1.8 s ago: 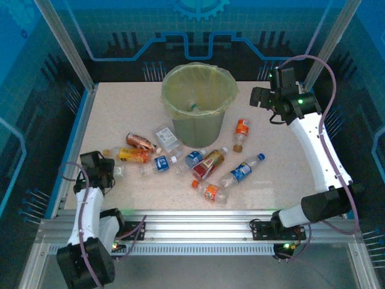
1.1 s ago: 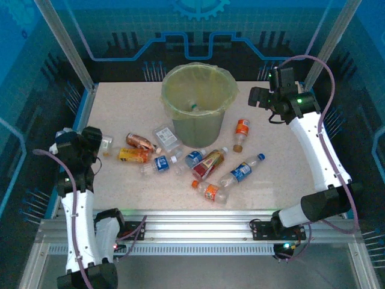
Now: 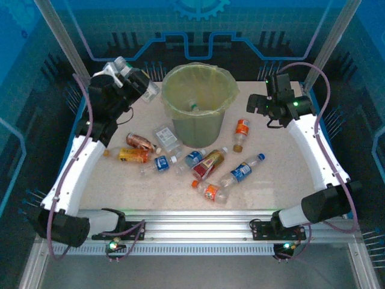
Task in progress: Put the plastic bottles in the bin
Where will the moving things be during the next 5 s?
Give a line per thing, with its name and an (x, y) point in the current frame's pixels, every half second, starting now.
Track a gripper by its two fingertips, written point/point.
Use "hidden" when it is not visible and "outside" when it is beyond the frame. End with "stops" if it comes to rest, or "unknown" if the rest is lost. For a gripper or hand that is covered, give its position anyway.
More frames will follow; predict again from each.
clear bottle with green label: (138, 79) (171, 61) (197, 71) (203, 79) (200, 95) (196, 109) (193, 110) stops
robot's left gripper: (137, 83)/(145, 75) (169, 64)/(179, 59) (195, 75)/(206, 75) (201, 83)/(212, 85) (201, 89)/(214, 91) (197, 82)/(216, 84) (181, 66)/(203, 68) (161, 73)/(184, 75) (127, 103)/(150, 98) (118, 115)/(139, 105) (112, 120)/(133, 108)
robot's right gripper: (254, 105)/(278, 110) (255, 112)/(279, 118) (259, 125)/(283, 132) (257, 147)/(279, 155) (251, 151)/(272, 161) (243, 151)/(266, 156) (238, 148)/(262, 149) (235, 150)/(259, 148) (219, 165)/(242, 157) (213, 177)/(233, 165) (209, 188)/(225, 175)

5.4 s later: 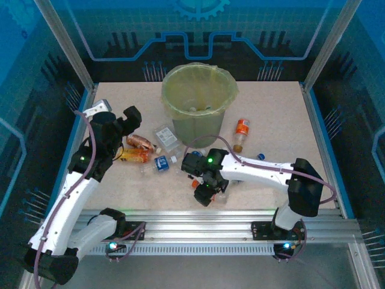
clear bottle with orange cap and orange label: (211, 191) (211, 191) (211, 191) (211, 192) (210, 193) (209, 194) (207, 193) (206, 178) (207, 147) (206, 120) (200, 101)
robot's right gripper: (206, 200)/(218, 186) (206, 199)/(217, 185) (208, 199)/(218, 185) (207, 199)/(217, 184) (206, 199)/(215, 185) (206, 201)/(214, 187) (206, 198)/(211, 189) (199, 193)/(204, 183) (189, 176)/(195, 167) (195, 106)/(205, 101) (188, 72)/(197, 68)

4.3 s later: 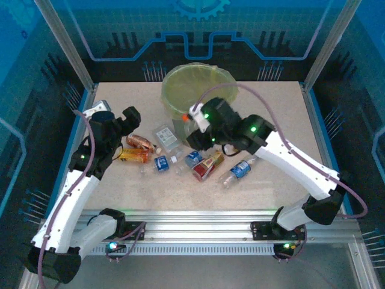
clear bottle with orange cap and orange label: (208, 128) (203, 109) (197, 90) (195, 88) (196, 96) (195, 106) stops
juice bottle with yellow-orange label: (128, 155) (128, 155) (128, 155) (128, 155) (128, 155) (128, 155) (128, 155) (128, 155) (127, 156) (126, 156) (121, 150)
robot's left gripper: (112, 123)/(132, 111) (115, 126)/(134, 113) (116, 130)/(135, 117) (117, 136)/(135, 122) (117, 144)/(135, 130) (115, 159)/(131, 143) (118, 172)/(125, 152) (120, 169)/(126, 149) (121, 167)/(126, 147) (122, 167)/(125, 150) (123, 164)/(124, 151)
robot's right gripper: (191, 139)/(199, 132) (198, 71)/(208, 67) (180, 79)/(189, 75) (181, 95)/(189, 90) (184, 102)/(195, 95) (180, 100)/(198, 90) (193, 87)/(215, 77) (211, 104)/(235, 98) (218, 106)/(242, 102) (219, 107)/(244, 104) (219, 108)/(244, 106)

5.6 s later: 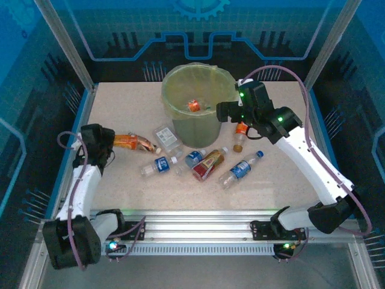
juice bottle with yellow-orange label: (112, 140) (111, 113) (165, 72) (179, 79) (193, 86) (199, 90) stops
small bottle with gold cap and orange label: (241, 135) (241, 135) (241, 135) (241, 135) (241, 135) (241, 135) (241, 135) (241, 135) (241, 135) (242, 134) (253, 110)
robot's left gripper: (106, 145)/(108, 134) (102, 114)/(108, 105) (157, 67)/(167, 65) (196, 62)/(207, 65) (199, 75)/(212, 80) (196, 72)/(217, 79) (186, 71)/(208, 77) (157, 80)/(182, 81) (125, 107)/(149, 101) (118, 123)/(140, 114) (113, 129)/(135, 118)
robot's right gripper: (222, 108)/(247, 106) (235, 110)/(261, 110) (251, 116)/(276, 121) (253, 126)/(275, 134) (249, 131)/(270, 140) (243, 133)/(261, 141) (239, 132)/(255, 139) (234, 130)/(250, 135) (234, 130)/(248, 135) (236, 131)/(246, 134) (248, 106)/(259, 109)

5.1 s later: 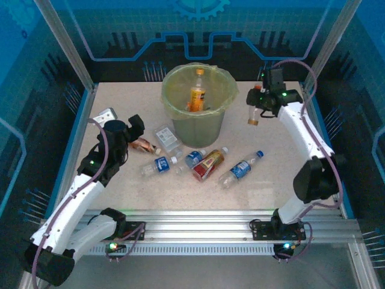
small bottle with gold cap and orange label: (256, 104) (243, 80) (202, 76) (184, 81) (183, 97) (183, 105) stops
robot's left gripper: (113, 129)/(134, 118) (112, 131)/(132, 119) (114, 132)/(134, 120) (115, 132)/(134, 119) (115, 132)/(134, 119) (115, 132)/(134, 119) (120, 134)/(140, 123) (121, 142)/(141, 132) (123, 150)/(139, 136) (131, 146)/(144, 131) (133, 146)/(144, 132)
robot's right gripper: (252, 99)/(263, 101) (239, 68)/(253, 67) (187, 67)/(199, 62) (175, 80)/(186, 75) (173, 86)/(184, 81) (170, 91)/(187, 86) (177, 81)/(200, 75) (224, 101)/(250, 102) (261, 131)/(284, 140) (260, 133)/(283, 143) (260, 133)/(283, 143)

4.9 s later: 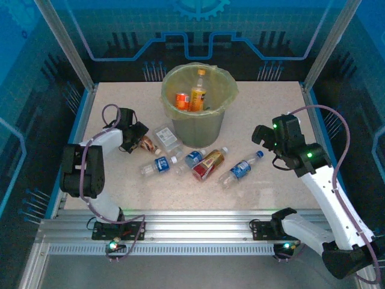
brown coffee bottle: (144, 142) (137, 134) (131, 125) (146, 99) (165, 68) (197, 67) (209, 83) (210, 92) (209, 100) (208, 107) (208, 107)
robot's left gripper: (133, 145)/(144, 132) (135, 147)/(142, 137) (126, 132)/(133, 124) (108, 96)/(117, 88) (146, 58)/(158, 55) (195, 55)/(207, 57) (207, 73)/(218, 76) (208, 80)/(222, 84) (203, 82)/(224, 86) (183, 78)/(206, 80) (153, 101)/(177, 100)
robot's right gripper: (260, 133)/(283, 143) (260, 133)/(283, 143) (260, 132)/(283, 142) (259, 131)/(282, 141) (259, 133)/(281, 143) (261, 134)/(283, 145) (261, 137)/(283, 147) (260, 147)/(283, 157) (254, 155)/(276, 164) (246, 162)/(266, 172) (240, 160)/(259, 171)

